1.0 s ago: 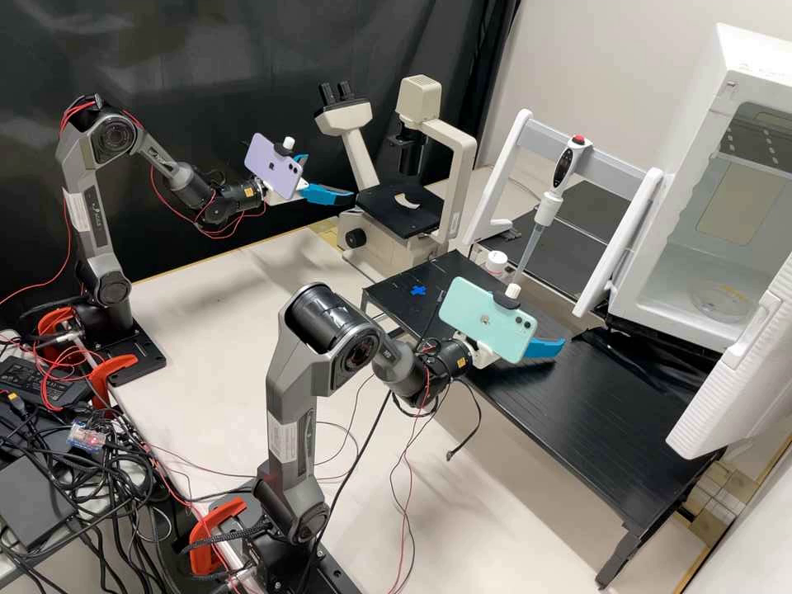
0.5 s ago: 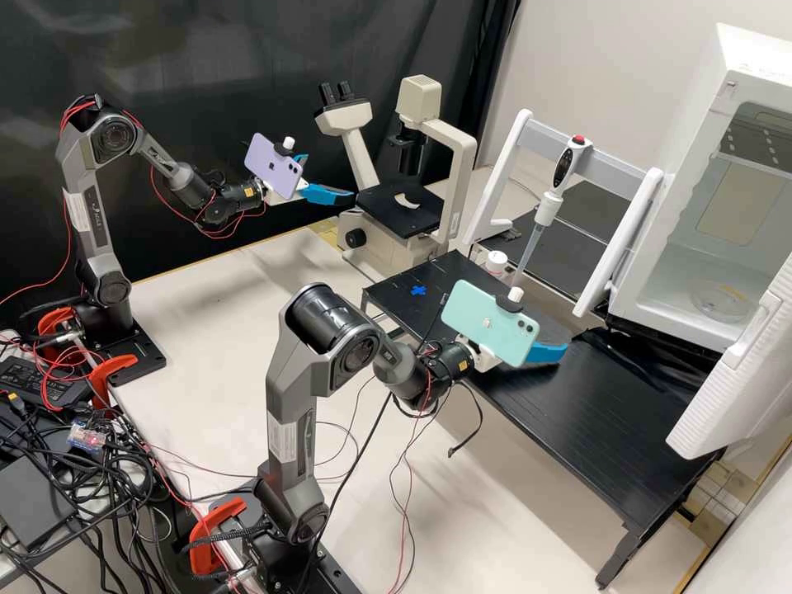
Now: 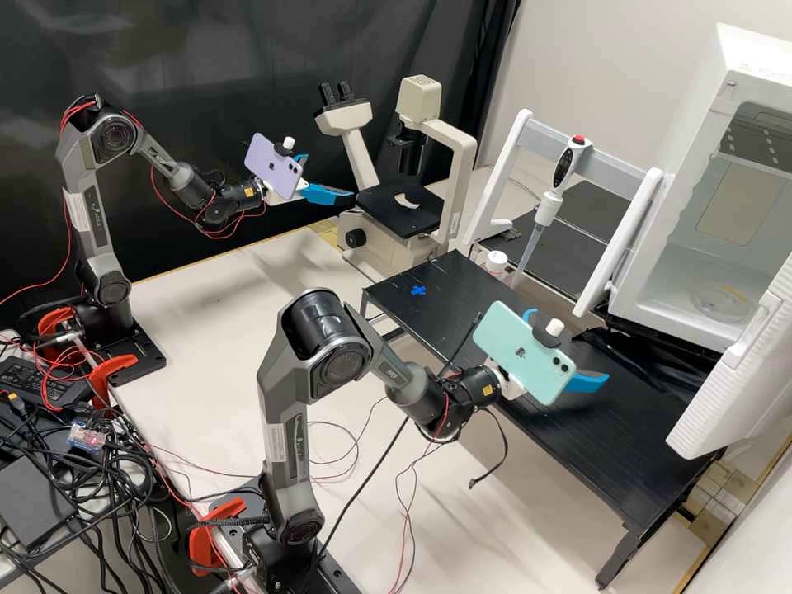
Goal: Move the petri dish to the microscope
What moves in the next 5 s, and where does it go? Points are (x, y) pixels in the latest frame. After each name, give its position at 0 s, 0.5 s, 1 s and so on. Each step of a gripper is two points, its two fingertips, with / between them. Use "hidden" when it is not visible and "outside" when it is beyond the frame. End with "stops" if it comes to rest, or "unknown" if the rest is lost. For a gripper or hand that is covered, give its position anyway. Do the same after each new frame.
clear petri dish: (721, 301) (721, 301) (721, 301) (721, 301) (721, 301) (721, 301) (721, 301) (723, 302) (728, 306) hidden (672, 368)
robot's right gripper: (603, 379)/(542, 319) (680, 389)/(618, 322) (751, 377)/(687, 309) (772, 339)/(704, 280) (766, 331)/(698, 280) (746, 329)/(703, 297) (746, 328)/(702, 296) (746, 329)/(703, 297) (755, 336)/(711, 303) (753, 373)/(711, 335) (707, 389)/(666, 351)

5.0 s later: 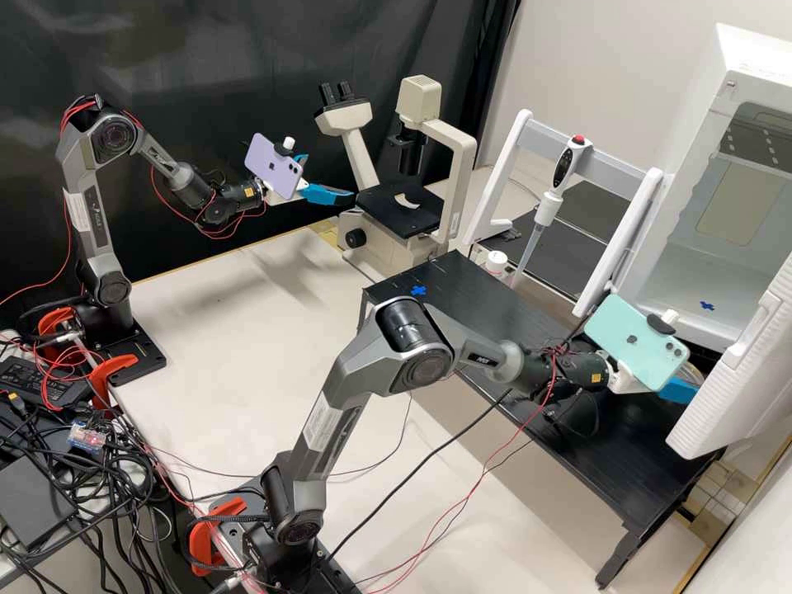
clear petri dish: (672, 368) (593, 302) (493, 254) (413, 212) (395, 209) hidden hidden hidden hidden hidden (411, 198)
robot's right gripper: (707, 389)/(666, 351) (617, 305)/(565, 274) (503, 251)/(450, 236) (442, 209)/(393, 203) (417, 205)/(372, 202) (427, 214)/(385, 206) (426, 211)/(386, 202) (442, 217)/(383, 201) (440, 222)/(381, 207) (438, 231)/(377, 214) (421, 229)/(353, 221)

